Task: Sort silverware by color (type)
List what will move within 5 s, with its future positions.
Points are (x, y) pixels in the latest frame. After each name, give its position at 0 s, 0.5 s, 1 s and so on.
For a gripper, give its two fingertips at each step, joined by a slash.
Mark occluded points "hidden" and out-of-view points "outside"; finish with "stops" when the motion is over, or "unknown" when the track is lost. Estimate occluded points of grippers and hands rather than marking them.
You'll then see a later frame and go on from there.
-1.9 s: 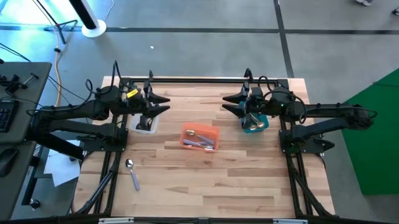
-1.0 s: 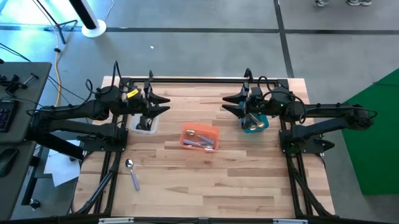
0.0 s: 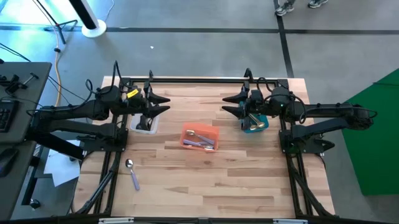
robot's left gripper: (170, 101)/(170, 107) (171, 102)/(171, 108) (171, 102)/(171, 108) (171, 103)/(171, 109) (165, 127)/(163, 133) (145, 160)/(142, 165) (135, 173)/(132, 178) (135, 176)/(131, 181) stops

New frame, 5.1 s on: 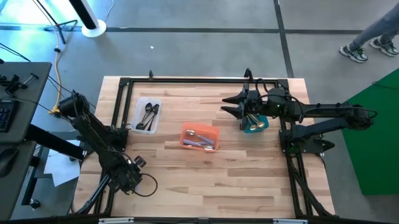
purple-handled spoon: (133, 174) hidden hidden (135, 172) (143, 167) (164, 135) (169, 107) (174, 96) stops
robot's left gripper: (135, 176)/(131, 180) (135, 175)/(131, 179) (134, 176)/(133, 177) (135, 177)/(134, 178) (143, 170)/(143, 171) (166, 134)/(166, 135) (175, 103)/(174, 104) (175, 94)/(175, 95) stops

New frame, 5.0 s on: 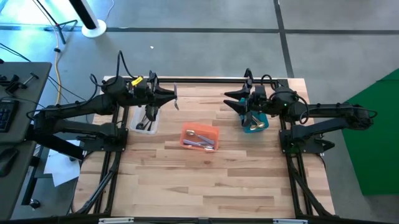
purple-handled spoon: (176, 97) (180, 99) (197, 107) (206, 114) (206, 128) (203, 132) stops
robot's left gripper: (177, 94)/(177, 95) (180, 96)/(180, 97) (198, 104)/(198, 105) (208, 112)/(208, 112) (209, 129)/(209, 129) (205, 136)/(205, 136) (204, 138)/(204, 138) (203, 138)/(203, 138) (200, 140)/(200, 140) stops
robot's right gripper: (224, 100)/(224, 94) (224, 100)/(224, 94) (224, 99)/(225, 93) (237, 93)/(237, 86) (239, 95)/(239, 89) (236, 97)/(236, 91) stops

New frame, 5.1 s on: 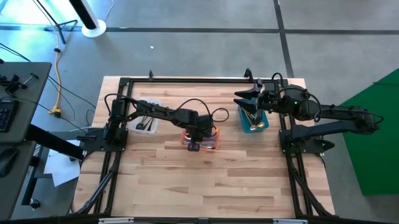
robot's left gripper: (201, 139)/(201, 140) (201, 137)/(200, 141) (201, 137)/(200, 141) (202, 131)/(202, 136) (201, 118)/(201, 122) (203, 101)/(203, 106) (181, 92)/(179, 98) (177, 99)/(177, 104) (179, 102)/(179, 107) (178, 99)/(178, 104) (178, 98)/(178, 104)
robot's right gripper: (234, 99)/(234, 93) (234, 99)/(234, 93) (234, 99)/(234, 94) (234, 100)/(234, 94) (234, 100)/(234, 94) (233, 100)/(234, 94) (232, 99)/(233, 94) (212, 100)/(212, 93) (211, 100)/(211, 94) stops

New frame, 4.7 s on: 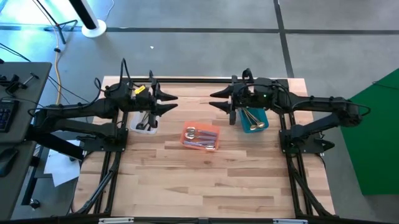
robot's left gripper: (178, 98)/(178, 104) (178, 98)/(178, 104) (178, 98)/(178, 104) (178, 98)/(178, 104) (178, 99)/(178, 104) (178, 101)/(178, 101) (174, 102)/(174, 102) (166, 102)/(166, 102) (156, 104)/(156, 104) (153, 105)/(153, 105) (156, 110)/(156, 110)

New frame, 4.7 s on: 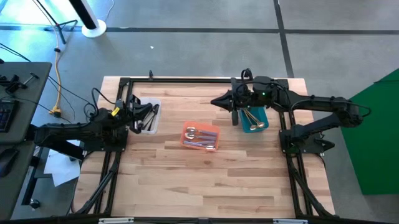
robot's left gripper: (153, 106)/(153, 106) (159, 117)/(159, 117) (161, 119)/(161, 119) (157, 119)/(157, 119) (153, 117)/(153, 117) stops
robot's right gripper: (211, 102)/(211, 102) (212, 103)/(212, 103) (212, 103)/(212, 103) (212, 103)/(212, 103) (218, 104)/(218, 104) (231, 106)/(231, 106) (245, 116)/(245, 116) (251, 118)/(251, 118) (249, 122)/(249, 122) (246, 127)/(246, 127) (246, 130)/(246, 130)

